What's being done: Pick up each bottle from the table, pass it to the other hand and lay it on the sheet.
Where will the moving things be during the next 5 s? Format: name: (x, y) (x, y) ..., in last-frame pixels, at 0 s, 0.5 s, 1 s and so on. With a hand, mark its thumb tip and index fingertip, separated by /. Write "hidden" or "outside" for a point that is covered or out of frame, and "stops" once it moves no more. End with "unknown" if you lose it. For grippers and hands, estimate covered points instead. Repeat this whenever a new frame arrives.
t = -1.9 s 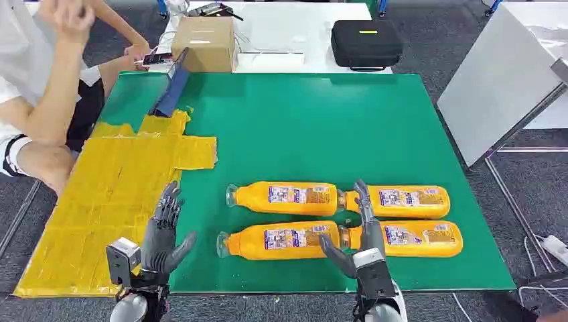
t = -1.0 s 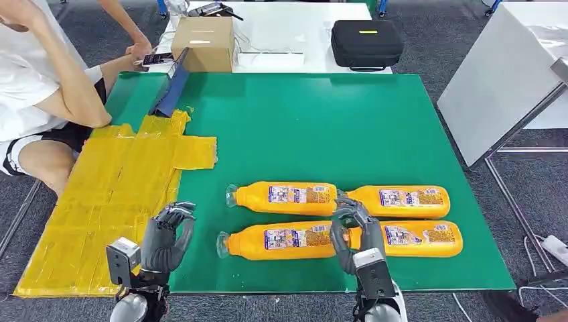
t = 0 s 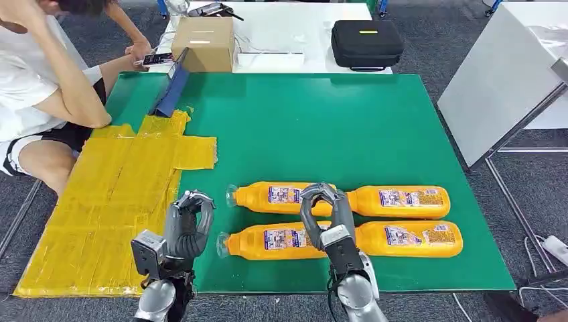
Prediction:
orange detergent bottle: (284, 198) (284, 198) (284, 198) (285, 193) (285, 191) (286, 189) (292, 161) (288, 148) (268, 159) (255, 161) (247, 164)
left robot hand: (209, 206)/(209, 199) (220, 212)/(209, 175) (232, 212)/(199, 157) (236, 209)/(205, 152) (243, 205)/(212, 148) (248, 205)/(218, 150) (252, 205)/(221, 151) (255, 205)/(227, 150) (259, 202)/(235, 145) (264, 196)/(237, 143) (266, 192)/(238, 143)
right robot hand: (305, 201)/(304, 192) (289, 213)/(319, 159) (286, 203)/(304, 155) (292, 209)/(298, 163) (296, 211)/(299, 170) (299, 209)/(304, 172) (309, 193)/(319, 153) (305, 187)/(318, 145) (282, 200)/(297, 158) (265, 209)/(284, 167) (257, 211)/(276, 169)

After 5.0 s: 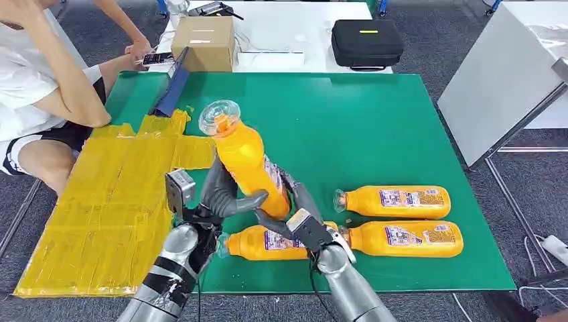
orange detergent bottle: (247, 164) (243, 165) (230, 160) (166, 127) (141, 155) (146, 175) (159, 182) (161, 181) stops
left robot hand: (266, 192)/(238, 143) (264, 190)/(233, 147) (255, 179)/(216, 138) (180, 149)/(150, 111) (153, 167)/(135, 137) (152, 185)/(149, 155) (165, 195)/(168, 156) (176, 194)/(167, 149) (185, 189)/(160, 142) (167, 171)/(124, 126) (171, 167)/(128, 125)
right robot hand: (257, 211)/(276, 169) (251, 211)/(272, 172) (251, 219)/(265, 160) (266, 206)/(306, 139) (270, 205)/(312, 134) (268, 205)/(306, 133) (262, 206)/(295, 135) (259, 209)/(284, 141) (257, 213)/(272, 149) (252, 246)/(242, 189) (264, 259)/(245, 209)

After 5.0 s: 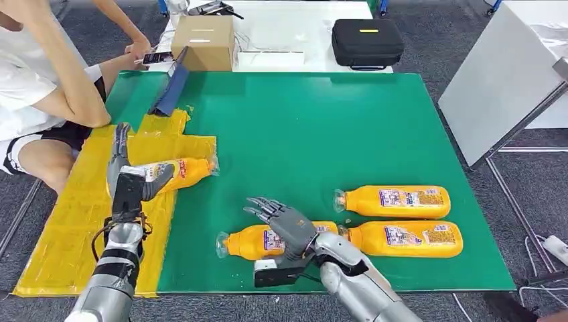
orange detergent bottle: (160, 177) (160, 177) (163, 181) (180, 142) (194, 84) (168, 65) (143, 45) (153, 1) (196, 46) (199, 48) (202, 50)
orange detergent bottle: (281, 241) (287, 234) (292, 223) (296, 215) (299, 211) (299, 209) (299, 206) (284, 195) (298, 169) (279, 181) (260, 190)
orange detergent bottle: (404, 239) (409, 238) (412, 239) stops
left robot hand: (171, 167)/(128, 125) (173, 169)/(130, 128) (173, 174)/(130, 134) (172, 178)/(129, 139) (172, 179)/(129, 141) (174, 178)/(132, 139) (177, 176)/(134, 138) (191, 180)/(151, 138) (219, 193)/(194, 142) (236, 202)/(216, 138) (249, 210)/(234, 137)
right robot hand: (264, 259)/(245, 209) (271, 254)/(253, 205) (279, 244)/(262, 196) (287, 236)/(270, 190) (291, 233)/(277, 189) (292, 231)/(280, 189) (292, 228)/(283, 189) (286, 221)/(279, 175) (292, 199)/(313, 157) (277, 211)/(295, 169) (261, 220)/(275, 176)
human hand on the left: (9, 11)/(2, 3) (146, 76)/(148, 88) (209, 120)/(214, 144) (191, 93)/(196, 110) (157, 36)/(163, 43) (144, 23)/(152, 24) (130, 9)/(140, 5) (105, 3)/(115, 2) (172, 8)/(186, 13) (178, 9)/(192, 15) (184, 9)/(199, 18)

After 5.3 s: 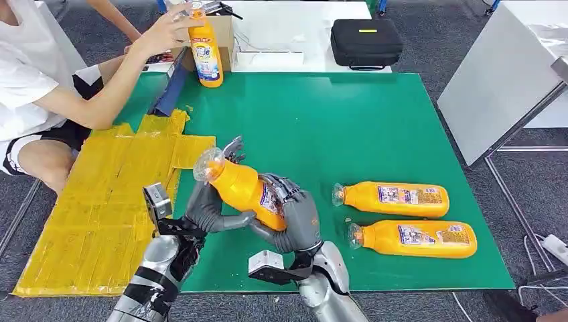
orange detergent bottle: (247, 191) (238, 193) (239, 194) (241, 195) (227, 174) (202, 157) (184, 167) (167, 184) (161, 188) (161, 184) (161, 181)
left robot hand: (254, 213)/(240, 138) (252, 214)/(240, 137) (253, 212)/(249, 161) (257, 213)/(254, 171) (248, 188)/(223, 150) (225, 173)/(217, 131) (210, 181)/(210, 142) (199, 194)/(201, 160) (196, 200)/(197, 163) (199, 200)/(196, 157) (220, 203)/(204, 153)
right robot hand: (251, 222)/(261, 176) (246, 226)/(253, 179) (245, 226)/(253, 180) (246, 228)/(260, 183) (247, 222)/(278, 166) (265, 211)/(316, 155) (285, 199)/(336, 144) (304, 187)/(352, 131) (311, 183)/(352, 126) (309, 184)/(343, 126) (329, 194)/(338, 141)
human hand on the left: (188, 8)/(203, 20) (188, 8)/(203, 20) (188, 8)/(203, 20) (188, 8)/(203, 20) (188, 8)/(202, 20) (188, 8)/(202, 20) (188, 8)/(202, 20) (188, 8)/(202, 20) (188, 11)/(202, 23) (188, 15)/(202, 28) (209, 128)/(201, 149)

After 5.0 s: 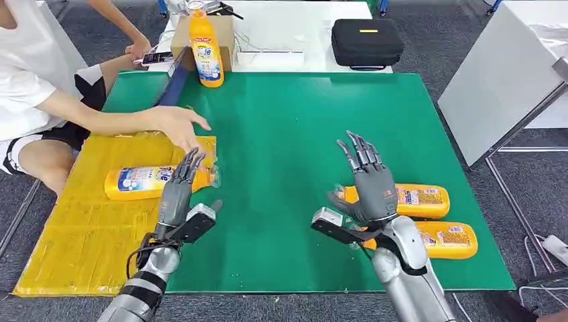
orange detergent bottle: (161, 181) (167, 179) (191, 145) (211, 74) (202, 64) stops
orange detergent bottle: (393, 199) (393, 196) (394, 195) (396, 195) (396, 193) (394, 190) (382, 184) (356, 171) (331, 158) (292, 163) (266, 167)
left robot hand: (220, 203)/(204, 153) (231, 202)/(206, 141) (238, 202)/(207, 134) (240, 201)/(208, 132) (243, 202)/(212, 132) (243, 203)/(213, 133) (246, 205)/(217, 134) (253, 210)/(228, 138) (260, 214)/(238, 142) (266, 213)/(244, 142) (270, 207)/(249, 141)
right robot hand: (329, 194)/(338, 141) (352, 202)/(359, 152) (369, 208)/(374, 163) (383, 209)/(385, 169) (392, 208)/(394, 171) (394, 206)/(396, 173) (383, 202)/(389, 171) (354, 194)/(368, 162) (325, 187)/(348, 153) (291, 193)/(311, 156) (267, 198)/(285, 159)
human hand on the left: (209, 128)/(201, 149) (213, 121)/(215, 144) (204, 92)/(211, 110) (186, 32)/(193, 43) (189, 19)/(199, 29) (189, 18)/(201, 27) (189, 18)/(200, 26) stops

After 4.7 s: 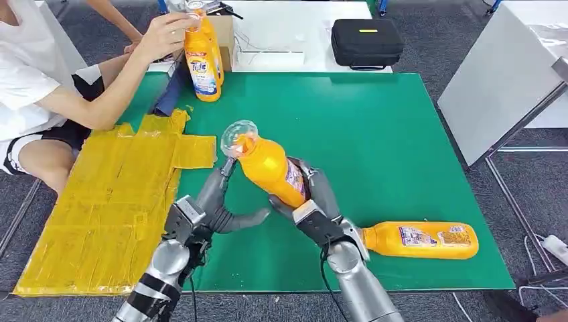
orange detergent bottle: (269, 167) (264, 166) (253, 174) (251, 174) (220, 155) (186, 142) (173, 148) (166, 158) (160, 169) (157, 175) (157, 177)
left robot hand: (269, 211)/(246, 142) (271, 204)/(251, 141) (270, 200)/(262, 136) (269, 197)/(262, 142) (237, 176)/(222, 124) (203, 161)/(198, 113) (190, 166)/(195, 122) (183, 175)/(187, 135) (176, 185)/(179, 147) (173, 190)/(176, 152) (177, 194)/(179, 154)
right robot hand: (272, 198)/(288, 159) (264, 197)/(283, 159) (262, 208)/(274, 166) (261, 210)/(274, 168) (268, 208)/(294, 152) (283, 197)/(328, 132) (288, 193)/(338, 125) (285, 194)/(332, 125) (282, 195)/(326, 125) (280, 197)/(319, 127) (278, 198)/(315, 129)
human hand on the left: (186, 16)/(198, 22) (186, 16)/(199, 22) (186, 16)/(199, 22) (186, 16)/(199, 22) (186, 16)/(199, 22) (186, 16)/(199, 22) (186, 16)/(199, 22) (186, 16)/(199, 22) (186, 16)/(199, 22) (186, 14)/(199, 21) (195, 43)/(203, 55)

